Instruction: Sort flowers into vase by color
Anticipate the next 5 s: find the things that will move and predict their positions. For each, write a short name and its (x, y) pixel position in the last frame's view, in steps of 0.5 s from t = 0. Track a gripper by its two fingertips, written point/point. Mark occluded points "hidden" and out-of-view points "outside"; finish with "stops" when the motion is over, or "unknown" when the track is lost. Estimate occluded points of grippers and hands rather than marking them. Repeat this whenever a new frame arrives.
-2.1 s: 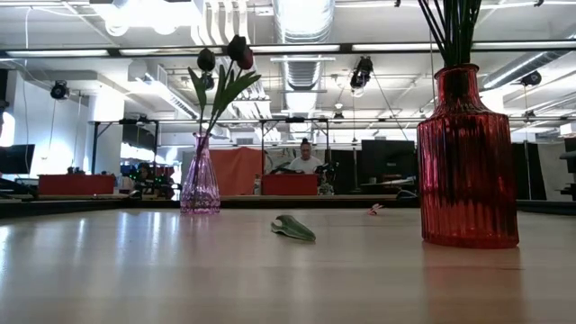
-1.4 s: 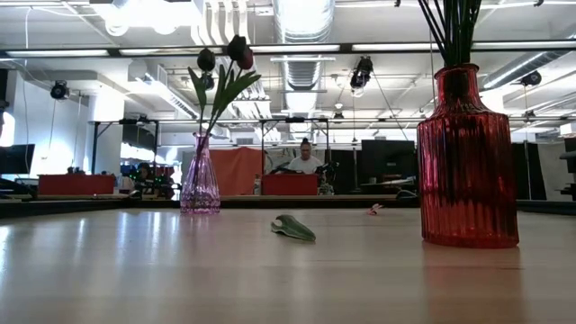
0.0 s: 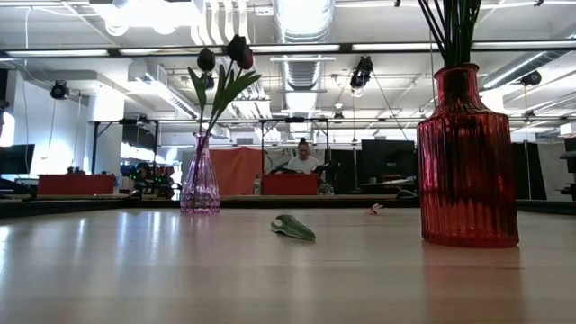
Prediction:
dark red tulip: hidden hidden hidden (198, 11) (199, 24) (206, 36) (210, 45) (211, 49) (209, 54) (211, 70) (209, 89)
robot's left gripper: outside outside outside outside (203, 16)/(203, 16) (211, 25)/(211, 25) (217, 38)/(217, 38) (216, 41)/(217, 40) (213, 44)/(214, 43) (207, 50)/(213, 45) (174, 23)/(181, 5)

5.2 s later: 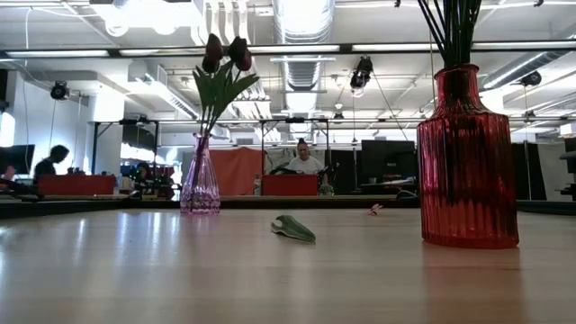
robot's left gripper: outside outside outside (97, 50)/(97, 50) (140, 62)/(140, 62) (155, 79)/(155, 79) (157, 91)/(157, 91) (158, 97)/(158, 97) (159, 103)/(159, 103) (160, 105)/(160, 105) (160, 109)/(160, 109)
robot's right gripper: outside outside outside outside outside outside outside outside (447, 96)/(440, 102) (453, 101)/(442, 109) (450, 105)/(441, 114)

